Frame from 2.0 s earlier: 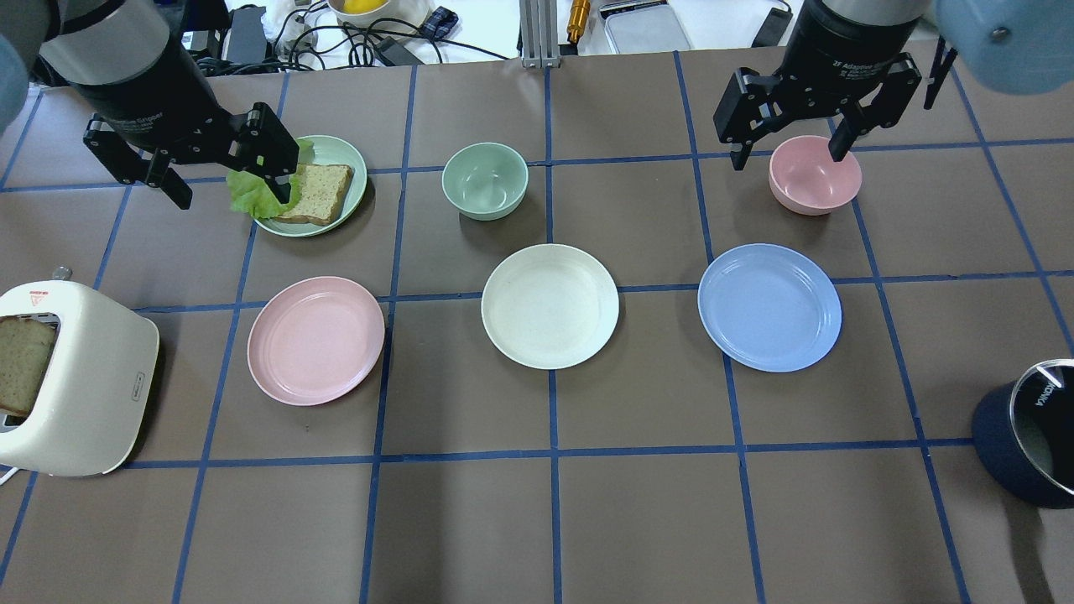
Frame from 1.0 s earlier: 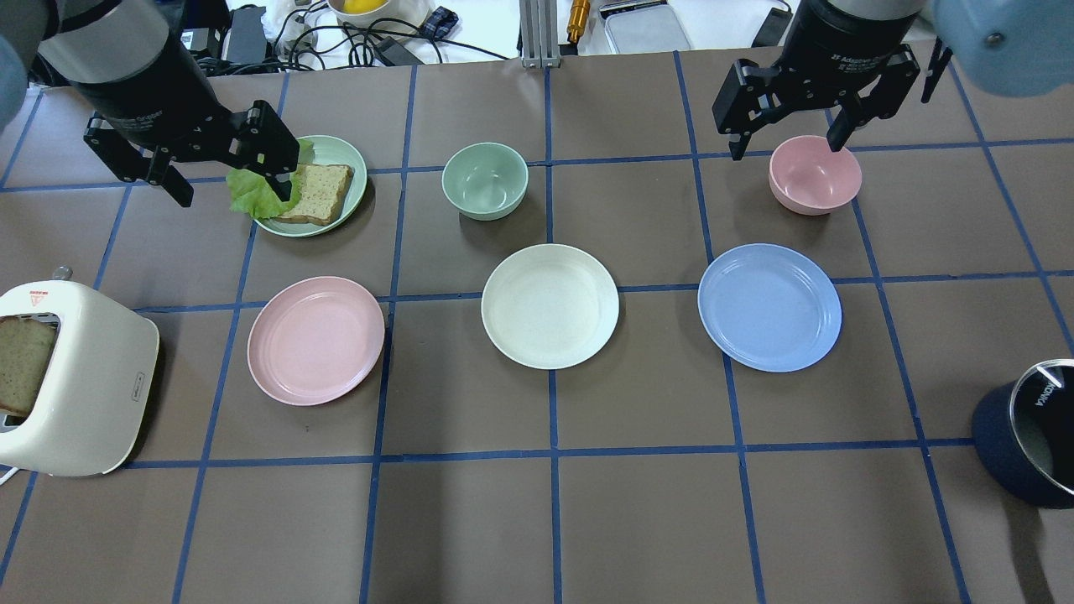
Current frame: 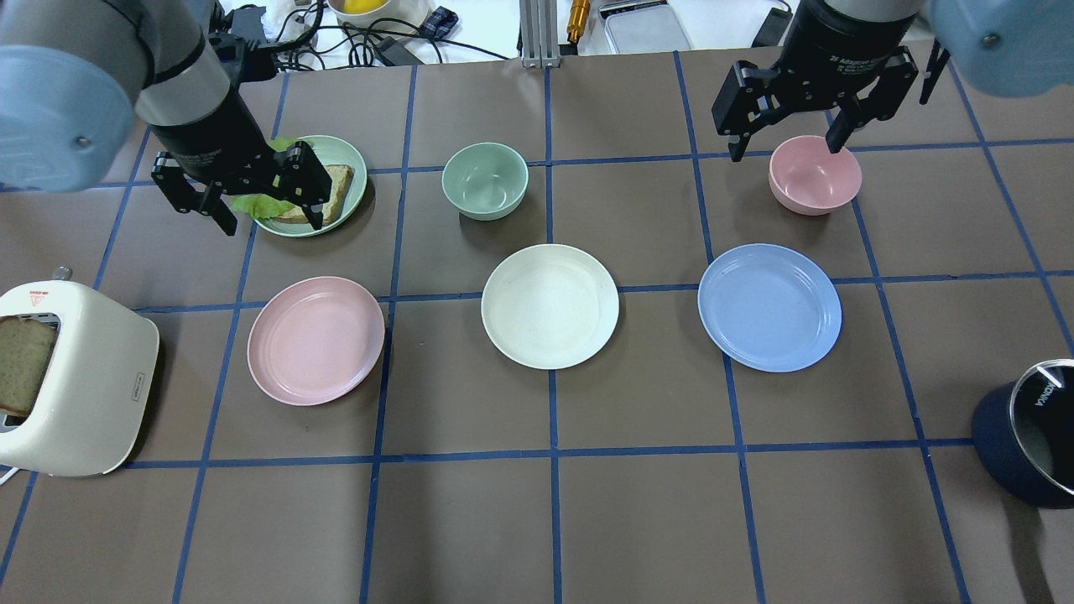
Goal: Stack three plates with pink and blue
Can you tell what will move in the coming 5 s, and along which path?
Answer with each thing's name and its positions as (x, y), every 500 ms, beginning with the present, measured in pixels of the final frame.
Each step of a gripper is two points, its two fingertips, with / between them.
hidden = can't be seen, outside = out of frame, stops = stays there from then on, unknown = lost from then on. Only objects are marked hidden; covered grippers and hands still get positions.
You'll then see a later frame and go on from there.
pink plate: (316, 341) (316, 341) (317, 337) (318, 332) (319, 328) (360, 291) (427, 266) (513, 269) (533, 287) (547, 300) (547, 291)
robot's left gripper: (235, 230)/(315, 224) (291, 291)/(359, 286) (332, 323)/(393, 320) (355, 334)/(397, 333) (379, 324)/(382, 324) (417, 277)/(420, 278) (485, 242)/(488, 242) (574, 257)/(577, 257) (601, 294)/(604, 295) (611, 316)/(614, 317) (602, 296)/(609, 298)
robot's right gripper: (737, 154)/(826, 147) (737, 155)/(826, 148) (737, 158)/(825, 151) (736, 165)/(823, 158) (734, 158)/(818, 148) (739, 164)/(822, 153) (780, 166)/(862, 158) (845, 213)/(920, 210) (851, 255)/(920, 257) (839, 269)/(897, 271) (831, 276)/(880, 276)

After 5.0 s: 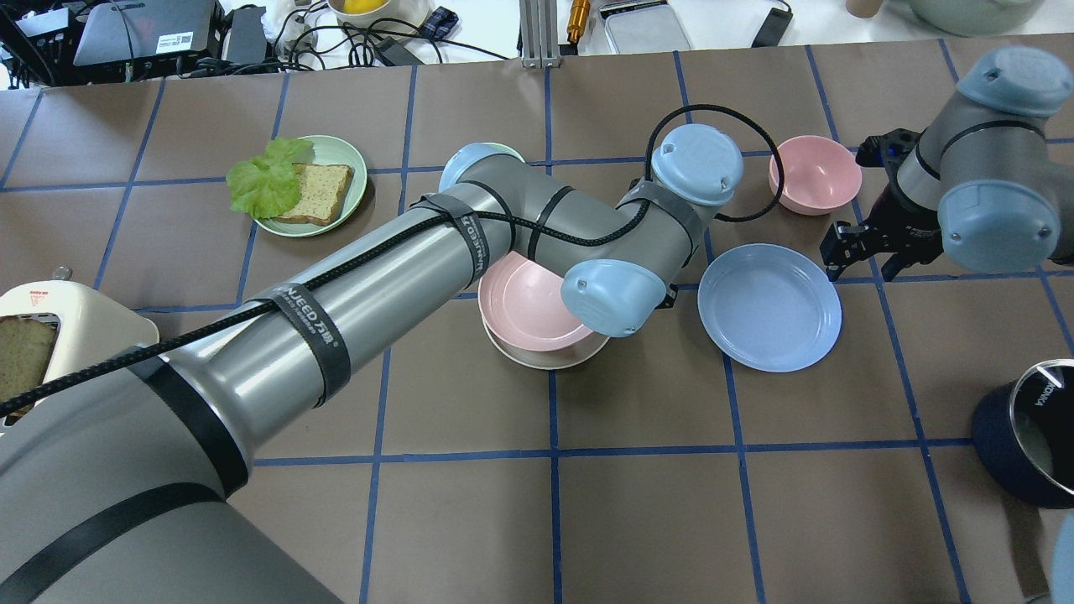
blue plate: (769, 307) (769, 307) (769, 307) (769, 307) (769, 307) (769, 307) (768, 306) (765, 297) (762, 286) (760, 276) (757, 265)
robot's left gripper: (601, 294)/(610, 297) (559, 241)/(613, 255) (480, 188)/(551, 191) (354, 163)/(434, 149) (288, 191)/(372, 172) (244, 197)/(330, 186) (229, 193)/(316, 186) stops
robot's right gripper: (831, 277)/(880, 277) (824, 280)/(868, 280) (817, 283)/(853, 284) (814, 290)/(846, 290) (816, 292)/(842, 293) (819, 295)/(840, 295) (821, 295)/(836, 295) (828, 294)/(831, 294) (829, 290)/(832, 290) (833, 279)/(836, 279) (826, 263)/(828, 263)

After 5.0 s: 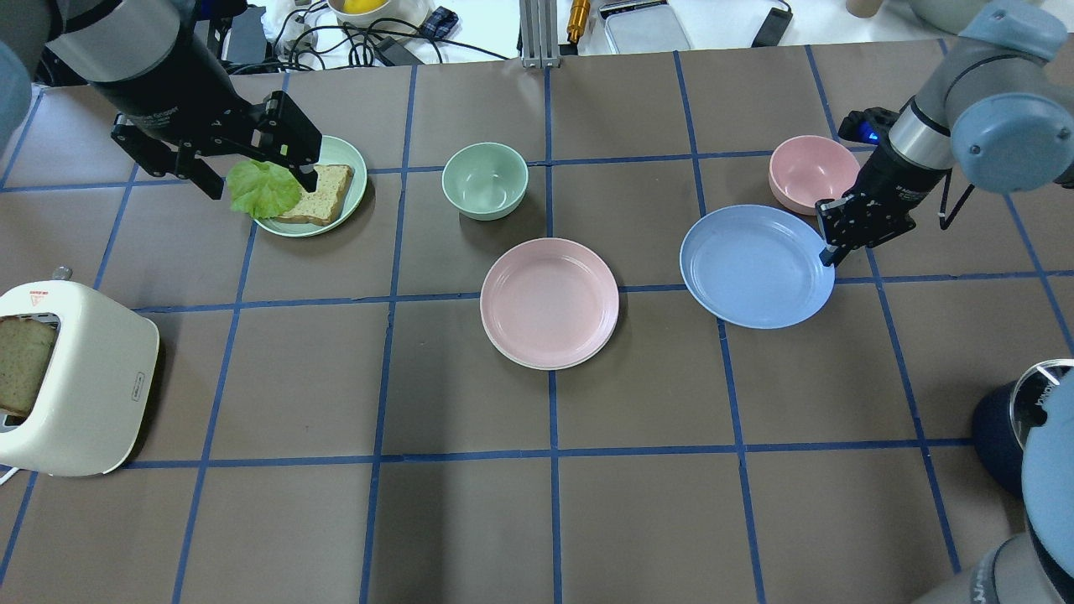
blue plate: (757, 265) (731, 249) (671, 232) (617, 235) (580, 244) (561, 254) (552, 269) (549, 280) (549, 283) stops
robot's right gripper: (825, 262)/(828, 262) (792, 241)/(794, 242) (739, 231)/(742, 231) (690, 235)/(693, 236) (652, 245)/(655, 246) (632, 257)/(636, 258) (619, 273)/(622, 274) (618, 286)/(621, 287) stops

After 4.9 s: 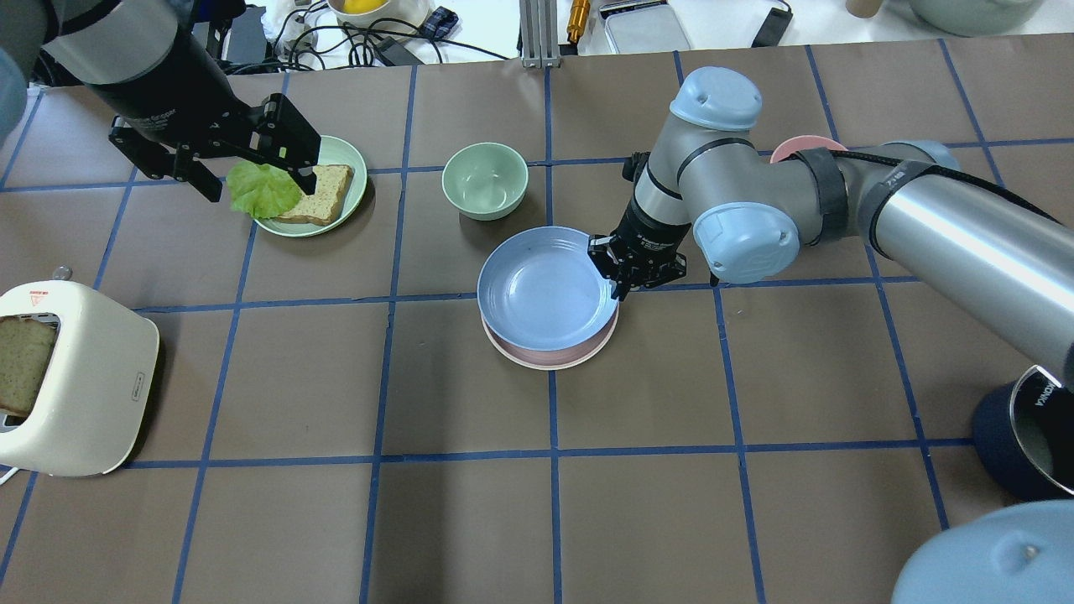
robot's right gripper: (616, 294)/(619, 295) (616, 294)/(619, 295) (616, 297)/(619, 298) (615, 296)/(620, 297) (598, 272)/(636, 281) (599, 230)/(652, 242) (632, 176)/(691, 183) (713, 150)/(782, 151) (747, 153)/(823, 155) (754, 156)/(836, 157) (753, 156)/(843, 157)

